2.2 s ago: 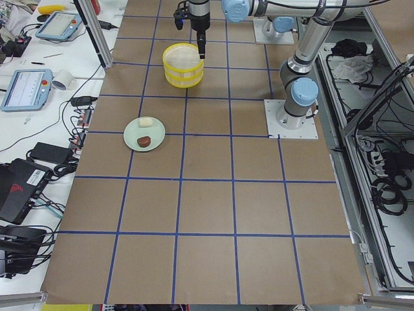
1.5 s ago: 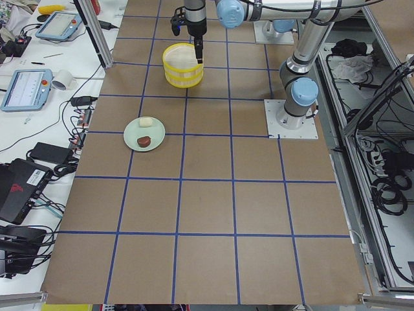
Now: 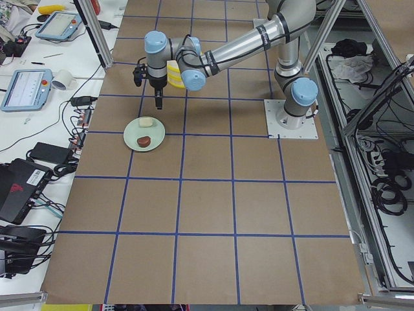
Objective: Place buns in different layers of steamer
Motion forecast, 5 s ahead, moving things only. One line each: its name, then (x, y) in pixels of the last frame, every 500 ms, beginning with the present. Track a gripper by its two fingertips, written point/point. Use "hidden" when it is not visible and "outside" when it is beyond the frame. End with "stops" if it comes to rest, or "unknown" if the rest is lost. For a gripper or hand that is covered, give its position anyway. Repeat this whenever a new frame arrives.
white bun: (146, 122) (146, 122) (146, 122) (146, 122) (146, 122) (147, 118) (148, 112) (150, 106) (162, 76) (174, 64) (184, 66)
yellow steamer layer: (183, 60) (183, 60) (183, 60) (183, 60) (185, 60) (188, 48) (192, 26) (195, 3) (201, 0) stops
robot's left gripper: (160, 109)/(160, 95) (149, 118)/(150, 103) (145, 127)/(145, 113) (144, 129)/(143, 115) (144, 130)/(143, 117) (144, 129)/(144, 118) (143, 122)/(143, 119) (146, 110)/(146, 108) (160, 77)/(160, 76) (178, 61)/(178, 60) (188, 66)/(188, 65)
robot's right gripper: outside (191, 11)/(195, 3) (187, 45)/(190, 35) (187, 53)/(190, 44) (188, 51)/(189, 49) (187, 41)/(188, 40) (188, 9)/(188, 8) outside outside stops

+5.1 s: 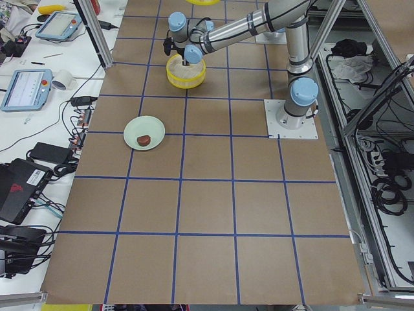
yellow steamer layer: (203, 0) (203, 0) (203, 0) (202, 0) (201, 1) (192, 25) (183, 48) (182, 59) (185, 60) stops
robot's left gripper: (188, 66)/(188, 65) (189, 67)/(188, 63) (186, 71)/(186, 57) (182, 69)/(181, 56) (171, 73)/(172, 60) (163, 101)/(164, 87) (154, 126)/(153, 111) (149, 136)/(148, 123) (147, 139)/(147, 127) (144, 142)/(144, 131) (144, 144)/(145, 133)
robot's right gripper: outside outside outside outside outside (188, 20)/(188, 19) (183, 42)/(184, 41) (185, 49)/(186, 48) (190, 49)/(190, 48) (190, 48)/(190, 47) (189, 50)/(191, 43)

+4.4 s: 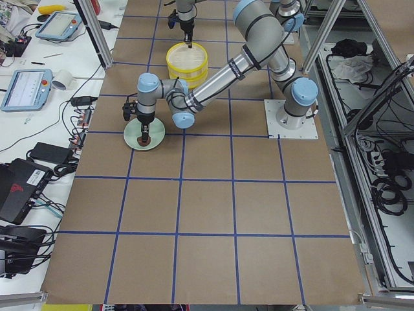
brown bun: (144, 141) (144, 140) (144, 139) (147, 124) (153, 104) (170, 68) (185, 51) stops
robot's left gripper: (144, 142)/(144, 130) (144, 144)/(144, 133) (145, 143)/(145, 136) (145, 138)/(145, 136) (154, 106)/(154, 104) (171, 64)/(170, 62) (189, 52)/(189, 50) (189, 53)/(187, 48) (185, 56)/(182, 44) (182, 58)/(179, 45) (189, 55)/(188, 43)
robot's right gripper: (190, 48)/(190, 47) (189, 50)/(191, 44) (184, 36)/(188, 27) outside outside stops

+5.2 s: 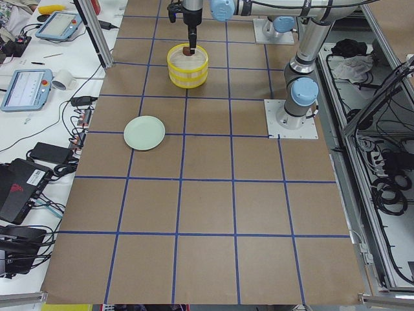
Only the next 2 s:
robot's left gripper: (192, 55)/(192, 43) (198, 52)/(197, 40) (203, 51)/(202, 39) stops

